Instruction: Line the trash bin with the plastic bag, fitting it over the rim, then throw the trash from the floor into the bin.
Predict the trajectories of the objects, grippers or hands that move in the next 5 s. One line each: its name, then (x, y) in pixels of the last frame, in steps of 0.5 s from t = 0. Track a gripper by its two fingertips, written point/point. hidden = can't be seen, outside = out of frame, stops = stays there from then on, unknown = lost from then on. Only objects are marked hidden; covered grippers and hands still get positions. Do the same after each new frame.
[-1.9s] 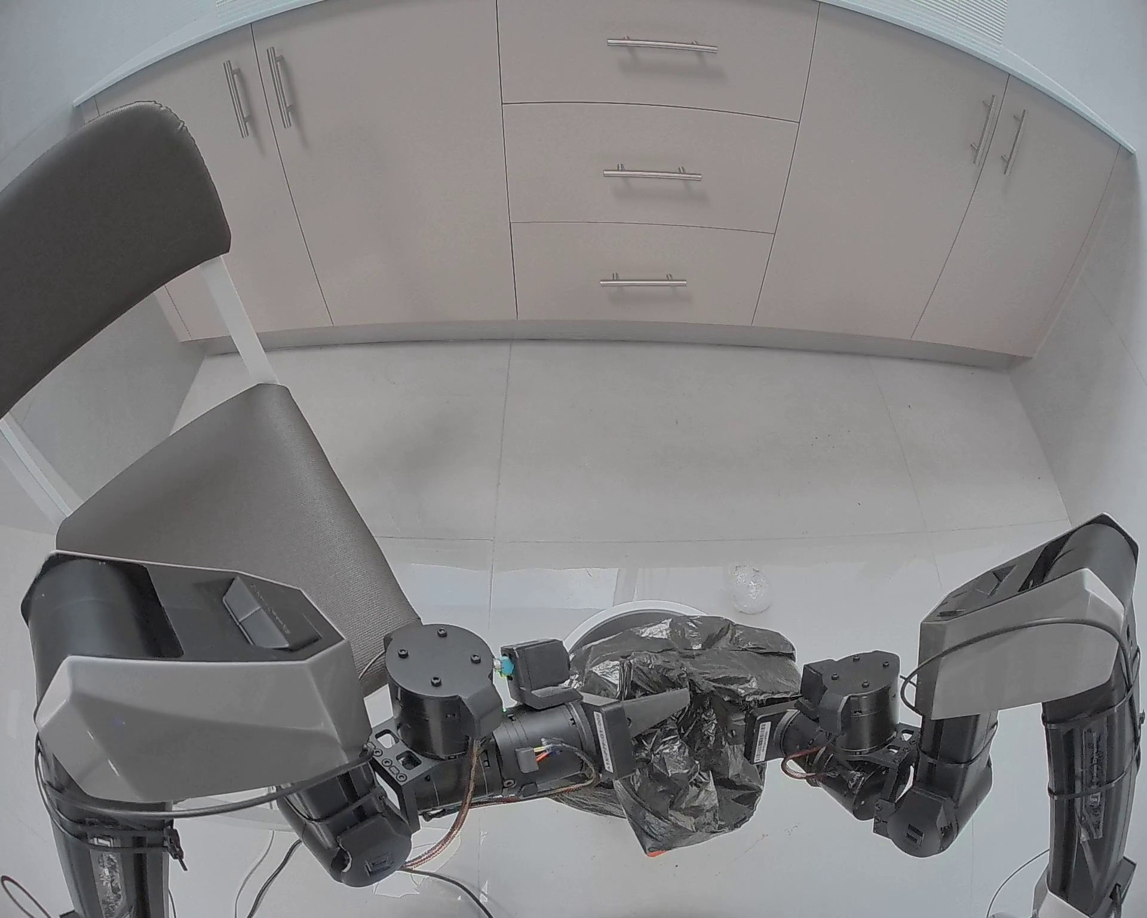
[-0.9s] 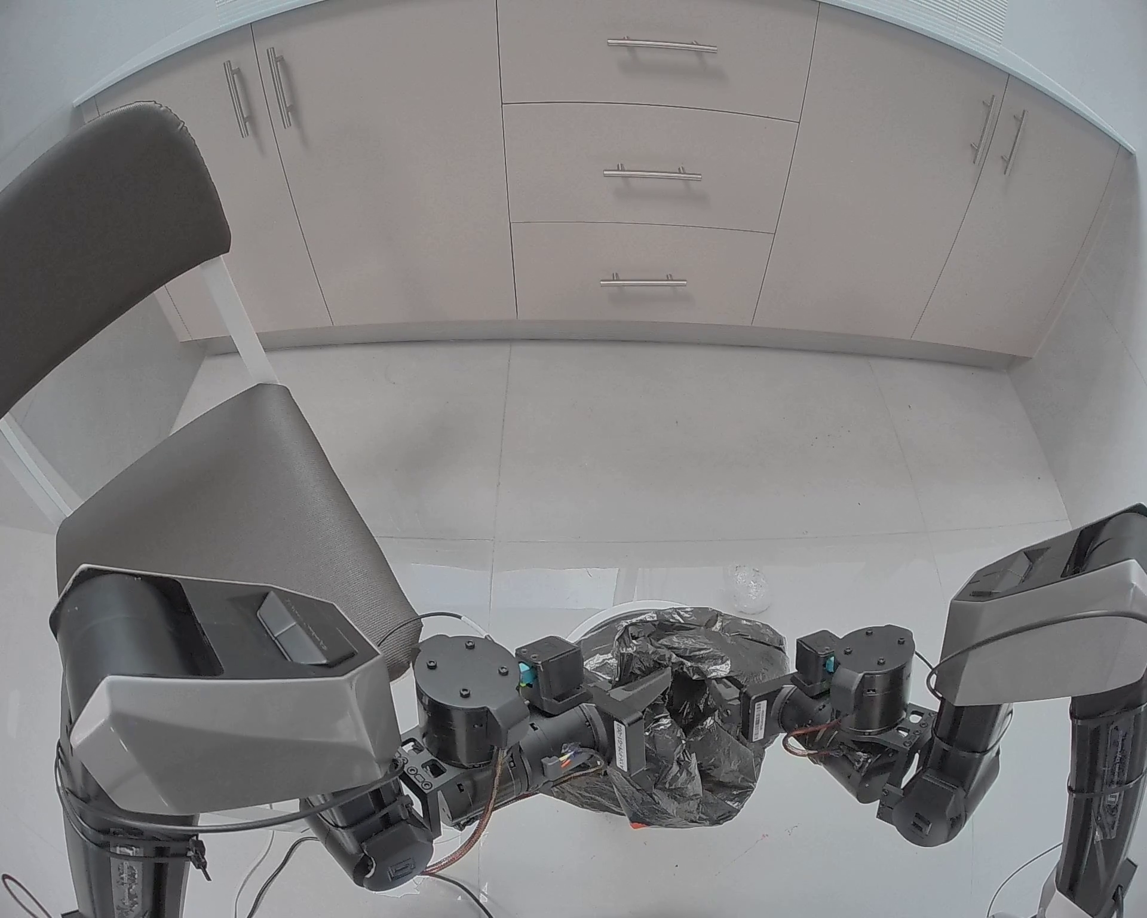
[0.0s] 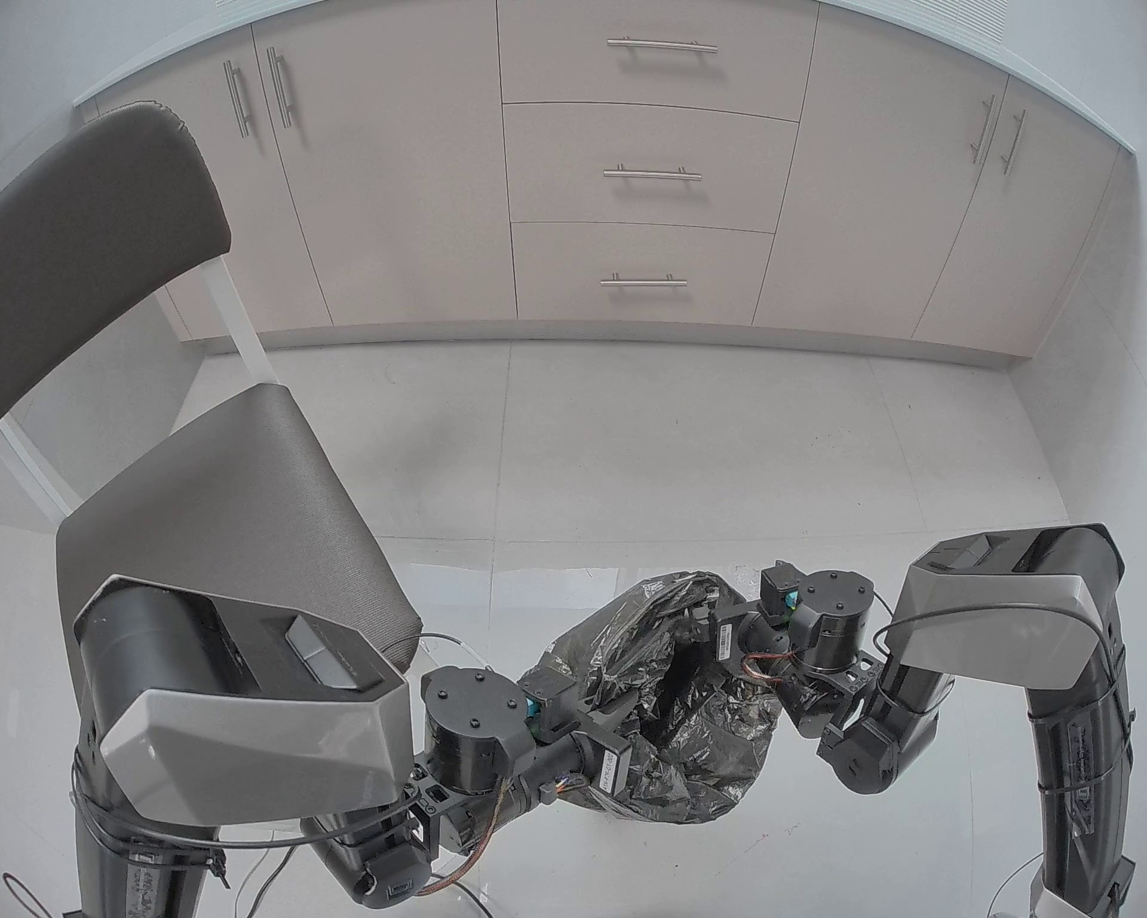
robot's left gripper: (628, 697)/(631, 698) (644, 685)/(647, 686) (611, 700)/(613, 701) (574, 706)/(577, 707) (537, 686)/(540, 687) (537, 690)/(539, 692) (528, 695)/(530, 696) (499, 690)/(562, 715) (484, 708)/(569, 730) (523, 736)/(611, 757) (483, 718)/(566, 735)
robot's right gripper: (695, 586)/(780, 566) (693, 580)/(777, 562) (682, 590)/(766, 572) (676, 598)/(759, 580) (666, 590)/(748, 573) stops

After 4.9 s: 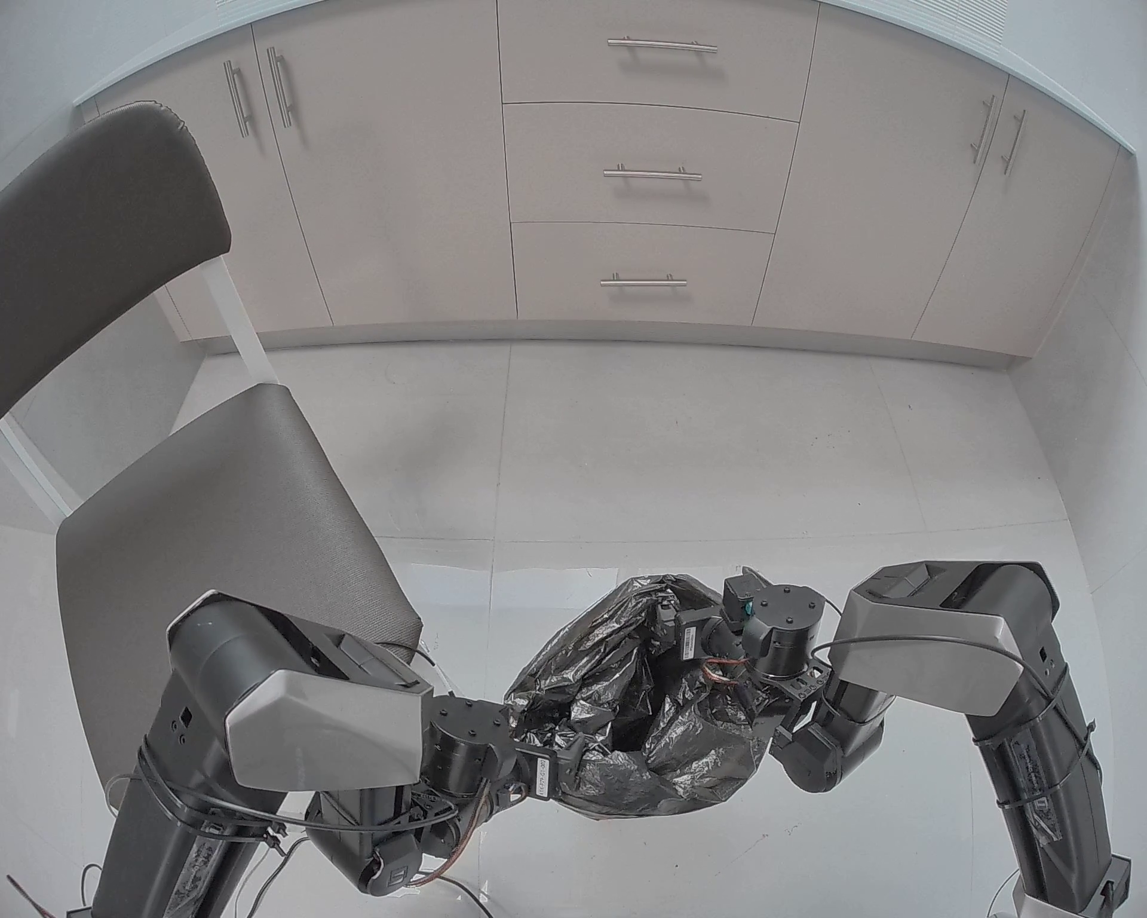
black plastic bag: (642, 699) (636, 697) (634, 695) (636, 694) (643, 691) (654, 685) (658, 685) (660, 680) (663, 674) stops
round white trash bin: (645, 703) (643, 702) (641, 700) (640, 699) (646, 697) (656, 692) (660, 690) (662, 689) stops
robot's left gripper: (492, 723)/(576, 741) (465, 705)/(550, 719) (441, 684)/(525, 691) (424, 675)/(505, 679) (448, 699)/(529, 716) (478, 687)/(560, 702) (473, 674)/(559, 687) stops
robot's right gripper: (665, 588)/(746, 572) (666, 589)/(747, 573) (666, 590)/(747, 574) (665, 591)/(746, 575) (665, 593)/(746, 577) (668, 594)/(749, 577) (672, 582)/(755, 563) (701, 547)/(780, 536) (709, 537)/(785, 528) (708, 547)/(783, 538) (722, 590)/(802, 573)

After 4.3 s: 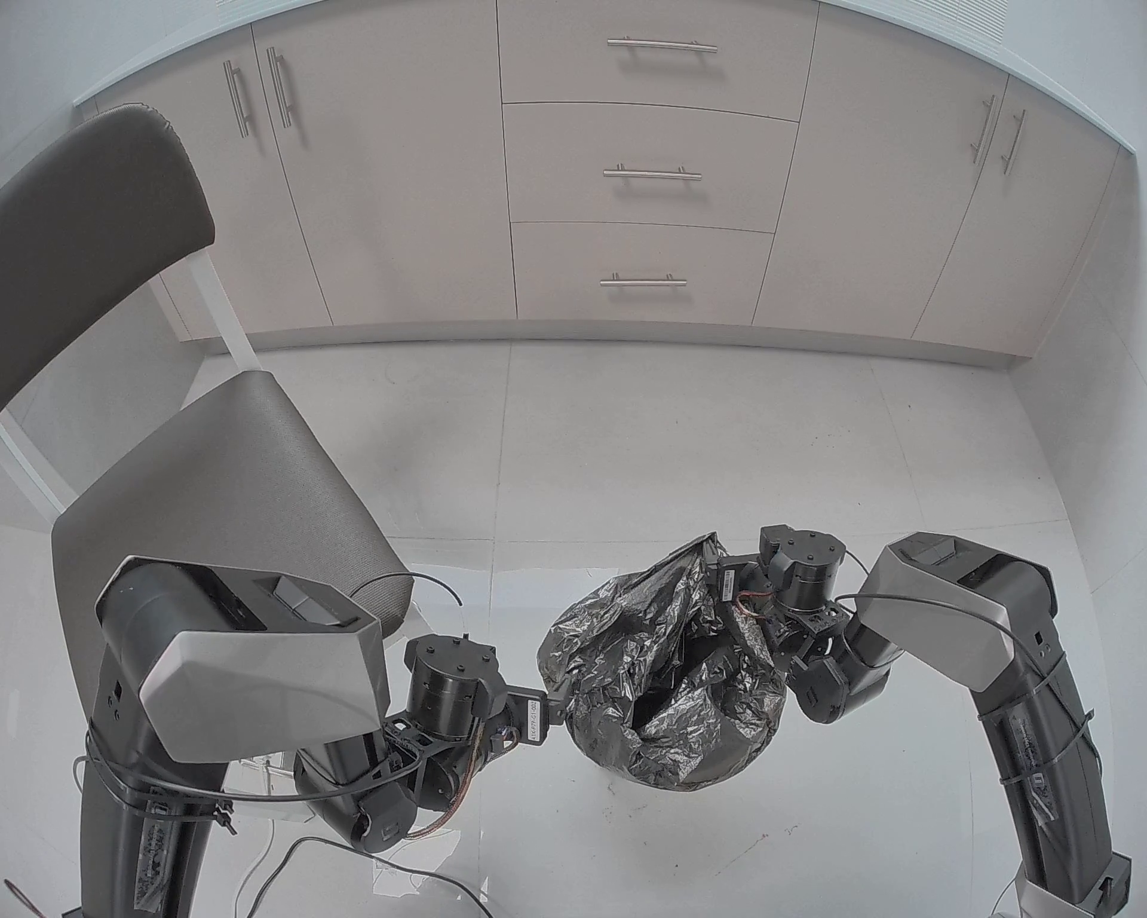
robot's right gripper: (712, 540)/(787, 532) (706, 576)/(784, 560) (759, 602)/(835, 587) (768, 610)/(844, 597) (804, 602)/(877, 594) (764, 639)/(841, 627) (746, 648)/(824, 633) (763, 643)/(837, 633) (785, 635)/(858, 628) (806, 620)/(876, 618) (805, 617)/(875, 613)

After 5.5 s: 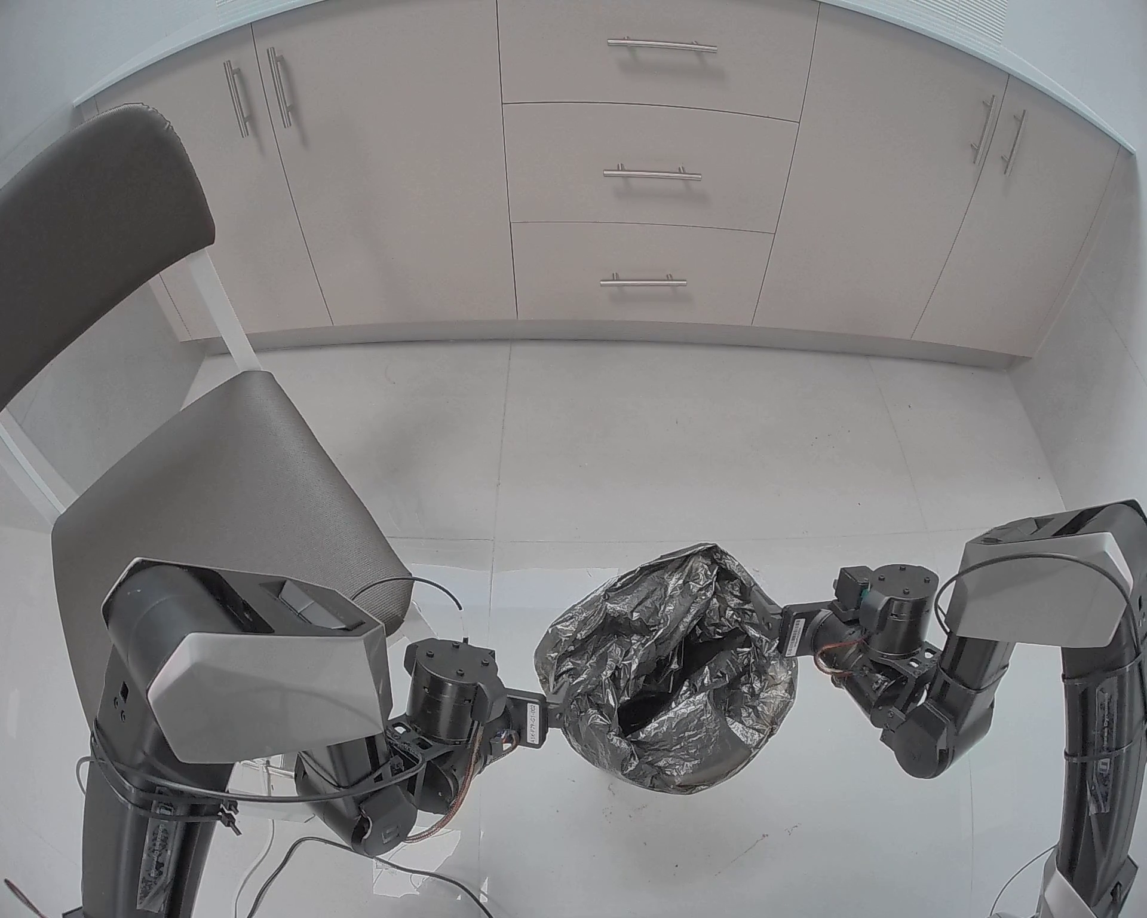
robot's left gripper: (475, 673)/(562, 687) (474, 673)/(561, 687) (475, 675)/(561, 689) (475, 675)/(562, 690) (475, 676)/(562, 690) (476, 673)/(563, 687) (477, 672)/(564, 686) (508, 608)/(597, 636) (536, 611)/(622, 643) (538, 638)/(619, 672) (529, 598)/(610, 627)
robot's right gripper: (761, 591)/(837, 585) (752, 600)/(826, 594) (750, 605)/(823, 600) (782, 590)/(852, 589) (784, 589)/(852, 589) (768, 614)/(835, 609) (768, 592)/(837, 590) (755, 557)/(823, 562) stops

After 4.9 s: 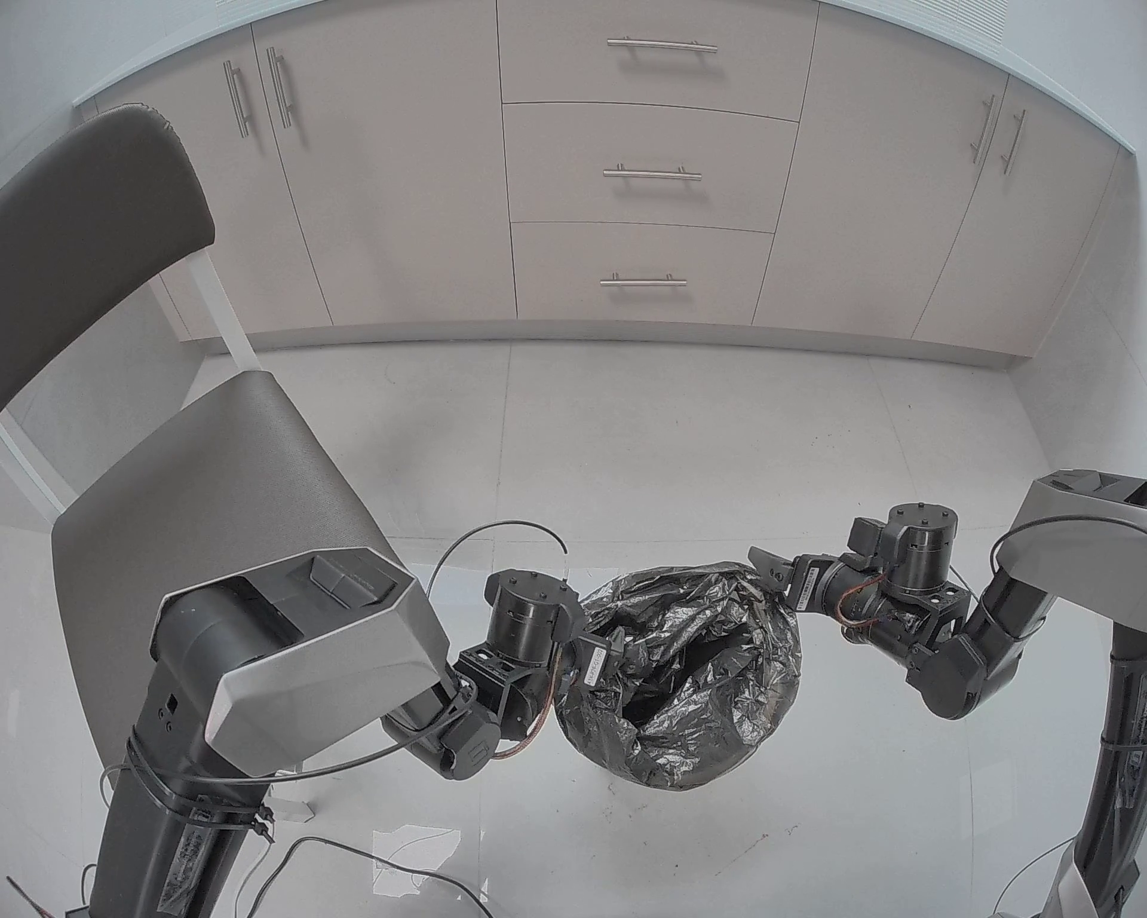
robot's left gripper: (533, 606)/(614, 635) (508, 571)/(589, 597) (494, 566)/(572, 591) (483, 576)/(558, 600) (478, 562)/(557, 583) (490, 567)/(573, 589) (522, 598)/(603, 626) (506, 595)/(585, 620) (492, 592)/(569, 617) (487, 605)/(562, 632) (483, 642)/(555, 675)

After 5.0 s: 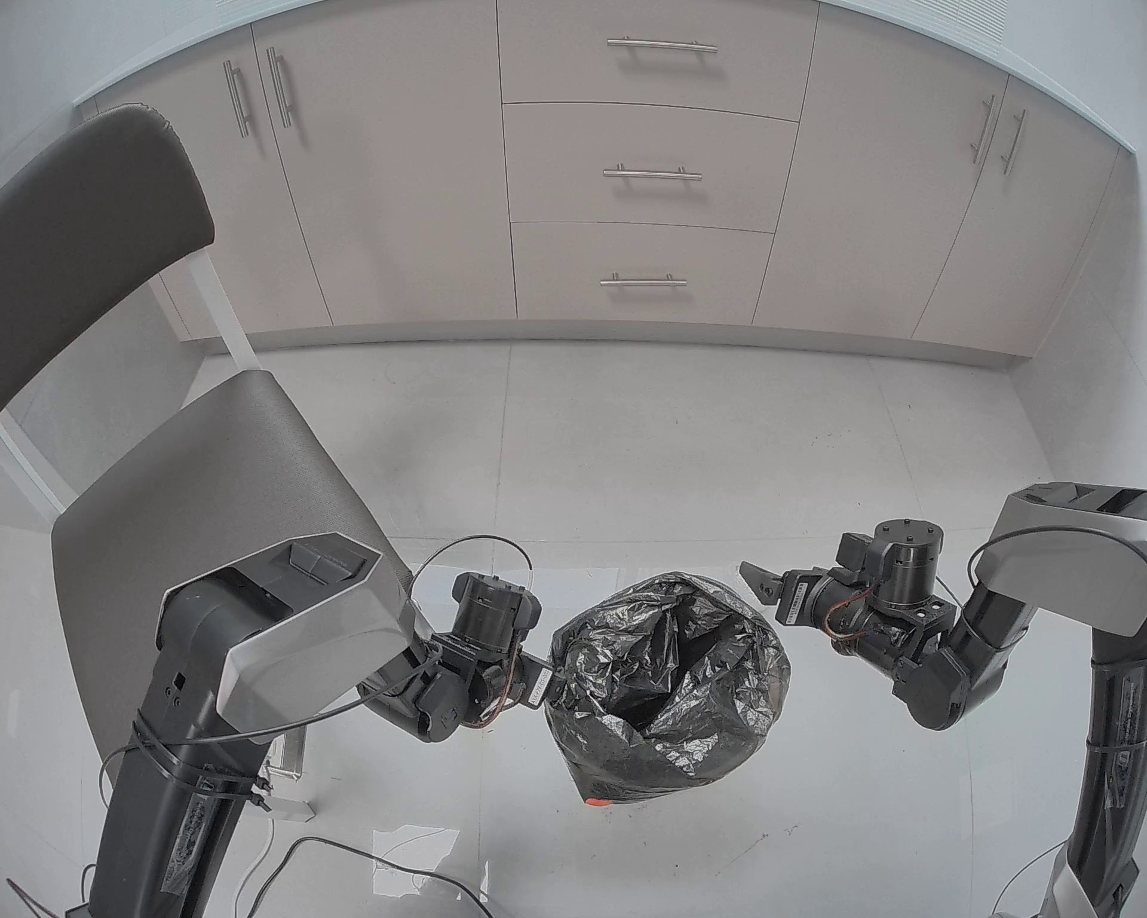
robot's left gripper: (483, 642)/(555, 675) (486, 641)/(563, 670) (518, 700)/(603, 734) (550, 720)/(630, 764) (571, 721)/(647, 764) (568, 728)/(642, 770) (562, 729)/(639, 769) (573, 680)/(661, 709) (567, 645)/(652, 669) (559, 653)/(638, 682) (551, 670)/(627, 702)

